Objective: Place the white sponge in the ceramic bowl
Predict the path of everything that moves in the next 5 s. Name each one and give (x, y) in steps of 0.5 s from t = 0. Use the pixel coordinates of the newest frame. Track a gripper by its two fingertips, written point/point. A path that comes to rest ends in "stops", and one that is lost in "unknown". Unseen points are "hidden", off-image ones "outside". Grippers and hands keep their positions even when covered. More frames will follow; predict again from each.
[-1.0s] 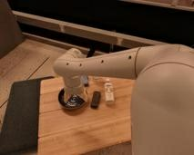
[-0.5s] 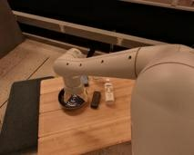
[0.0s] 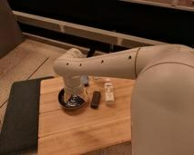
robot's right gripper: (68, 103)/(87, 101) (68, 103)/(87, 101) (68, 103)/(87, 101) (72, 95)/(90, 92) (72, 78)/(89, 74) (72, 78)/(89, 73) (73, 72)/(89, 65) (76, 70)/(91, 65) (75, 73)/(89, 70) (75, 79)/(88, 75) (79, 80)/(92, 76)

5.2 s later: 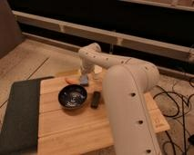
blue-gray sponge: (84, 80) (84, 80) (84, 80) (84, 80) (84, 80) (84, 81) (83, 79) (78, 77) (75, 83) (74, 91) (75, 96)
small orange-red pepper: (71, 81) (71, 81) (71, 81) (71, 81) (70, 81) (75, 80) (74, 79) (72, 77) hidden hidden hidden
robot's right gripper: (79, 80)/(92, 76) (78, 83)/(91, 79) (76, 82)/(89, 78) (77, 83)/(88, 79) (79, 84)/(87, 81) (83, 82)/(84, 82) (82, 79)/(83, 78) (77, 77)/(78, 77) (74, 82)/(75, 82) (71, 92)/(75, 90) (68, 99)/(81, 93)

